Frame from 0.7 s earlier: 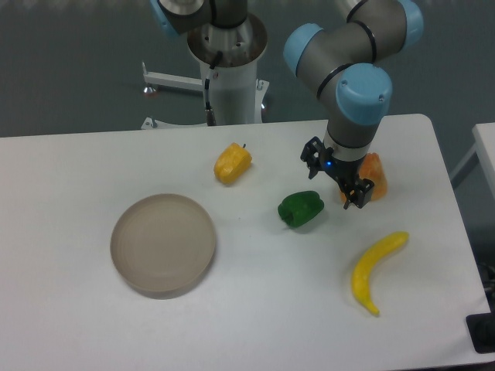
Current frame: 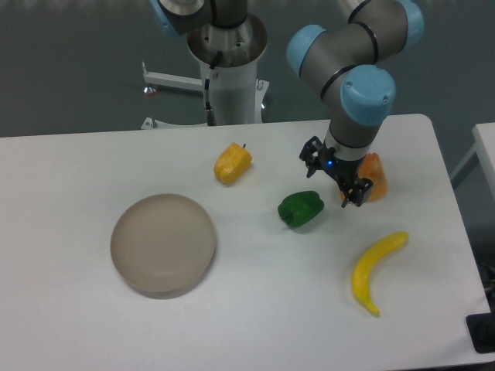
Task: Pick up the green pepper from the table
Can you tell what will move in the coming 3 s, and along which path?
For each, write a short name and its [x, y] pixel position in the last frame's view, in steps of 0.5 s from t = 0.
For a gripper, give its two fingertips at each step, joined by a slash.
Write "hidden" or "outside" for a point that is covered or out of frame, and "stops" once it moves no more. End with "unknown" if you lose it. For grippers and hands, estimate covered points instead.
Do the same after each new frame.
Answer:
green pepper: [301, 209] [301, 209] [301, 209] [301, 209] [304, 207] [319, 201] [334, 195]
gripper: [346, 204]/[313, 177] [335, 202]/[304, 175] [322, 213]/[293, 186] [309, 219]/[284, 191] [298, 212]/[296, 209] [316, 206]/[313, 203] [335, 200]/[331, 196]

